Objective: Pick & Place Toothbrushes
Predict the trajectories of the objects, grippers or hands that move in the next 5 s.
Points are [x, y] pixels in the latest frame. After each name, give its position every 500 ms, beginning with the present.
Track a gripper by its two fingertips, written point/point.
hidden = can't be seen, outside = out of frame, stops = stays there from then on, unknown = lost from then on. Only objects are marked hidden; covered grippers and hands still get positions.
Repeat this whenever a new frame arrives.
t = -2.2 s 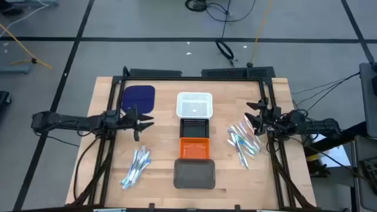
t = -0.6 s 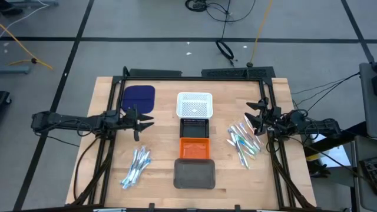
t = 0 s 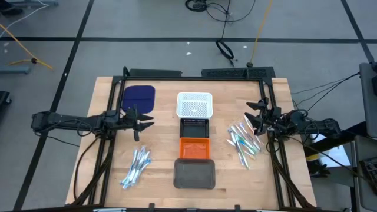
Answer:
pink wrapped toothbrush: [253, 130] [253, 130] [253, 130] [253, 130] [253, 130] [253, 130] [253, 130] [253, 130] [249, 127] [228, 116] [208, 106]
robot's left gripper: [154, 119]/[154, 123] [154, 118]/[154, 123] [153, 116]/[154, 120] [152, 112]/[154, 116] [152, 111]/[154, 116] [152, 111]/[154, 116] [152, 111]/[154, 116] [152, 111]/[154, 116] [152, 111]/[153, 115] [152, 110]/[153, 114] [151, 107]/[152, 111]
robot's right gripper: [241, 116]/[243, 107] [241, 116]/[243, 107] [243, 128]/[240, 118] [239, 117]/[242, 113] [247, 123]/[249, 121] [249, 123]/[252, 121] [249, 126]/[253, 124] [251, 128]/[253, 126] [247, 121]/[247, 121] [218, 104]/[218, 104] [201, 106]/[201, 106]

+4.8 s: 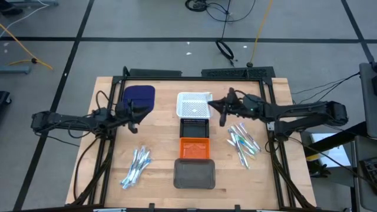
pink wrapped toothbrush: [210, 105] [205, 106] [200, 107] stops
robot's left gripper: [150, 107]/[150, 111] [161, 105]/[162, 109] [187, 106]/[188, 110] [196, 108]/[197, 113] [196, 105]/[197, 115] [197, 104]/[198, 113] [198, 103]/[200, 111] [199, 104]/[200, 112] [199, 106]/[200, 111] [200, 109]/[200, 110] [200, 110]/[200, 110]
robot's right gripper: [207, 103]/[207, 103] [199, 105]/[199, 105] stops

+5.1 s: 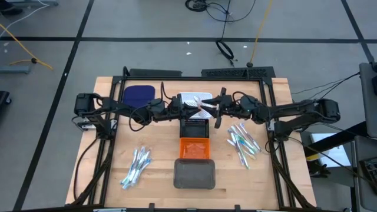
pink wrapped toothbrush: [200, 106] [195, 99] [191, 91] [192, 96] [193, 100] [194, 105] [196, 108] stops
robot's left gripper: [200, 109]/[200, 109] [194, 100]/[194, 100] [191, 96]/[191, 96] [191, 100]/[191, 100] [190, 104]/[191, 105] [190, 103]/[192, 106] [187, 107]/[189, 112] [160, 126]/[161, 131] [143, 140]/[147, 144] [137, 144]/[141, 147] [138, 147]/[142, 150]
robot's right gripper: [201, 106]/[202, 101] [206, 111]/[208, 105] [207, 113]/[209, 107] [207, 117]/[208, 111] [207, 118]/[208, 112] stops

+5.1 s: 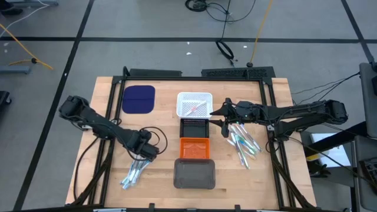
purple wrapped toothbrush: [141, 164] [141, 164] [141, 163] [145, 155] [151, 147] [170, 136] [188, 125] [197, 126] [200, 134] [203, 143] [205, 156]
robot's left gripper: [139, 148]/[143, 151] [139, 150]/[141, 151] [140, 150]/[140, 150] [152, 132]/[152, 132] [175, 123]/[175, 123] [199, 118]/[199, 118] [200, 115]/[200, 115] [200, 114]/[200, 114] [198, 112]/[199, 116] [192, 107]/[194, 115] [190, 107]/[192, 114]
robot's right gripper: [209, 121]/[210, 115] [209, 121]/[210, 115] [209, 121]/[210, 115] [209, 121]/[210, 115] [208, 120]/[209, 114] [202, 122]/[202, 116] [196, 123]/[196, 117] [196, 122]/[196, 121] [197, 124]/[197, 124] [204, 136]/[204, 136] [207, 156]/[207, 155]

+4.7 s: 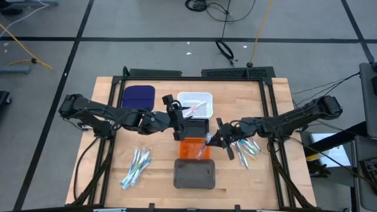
purple wrapped toothbrush: [204, 146] [205, 161] [199, 167] [192, 171] [193, 169] [198, 167] [200, 165] [201, 167] stops
robot's right gripper: [206, 145]/[206, 145] [206, 159]/[206, 159] [200, 166]/[200, 165] [192, 170]/[192, 170] [192, 172]/[191, 168] [193, 174]/[190, 166] [194, 171]/[192, 163] [198, 164]/[196, 156] [202, 160]/[201, 152] [218, 146]/[219, 140] [226, 137]/[229, 132]

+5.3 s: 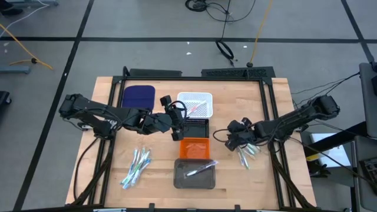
pale green wrapped toothbrush: [241, 153] [241, 153] [242, 150] [243, 147] [228, 134] [218, 126] [211, 125] [208, 126] [205, 130] [200, 135] [196, 140]
robot's left gripper: [187, 108]/[190, 115] [187, 108]/[190, 115] [187, 108]/[190, 115] [187, 108]/[190, 115] [189, 112]/[191, 119] [196, 119]/[198, 126] [204, 123]/[205, 131] [212, 126]/[212, 133] [212, 131]/[212, 132] [208, 132]/[208, 132] [197, 144]/[197, 144]
robot's right gripper: [227, 135]/[231, 131] [230, 138]/[233, 134] [232, 137]/[232, 136] [230, 135]/[230, 135] [217, 129]/[217, 129] [212, 120]/[212, 119] [208, 123]/[208, 122] [207, 124]/[207, 123] [206, 124]/[206, 124] [206, 126]/[207, 122] [209, 129]/[210, 121]

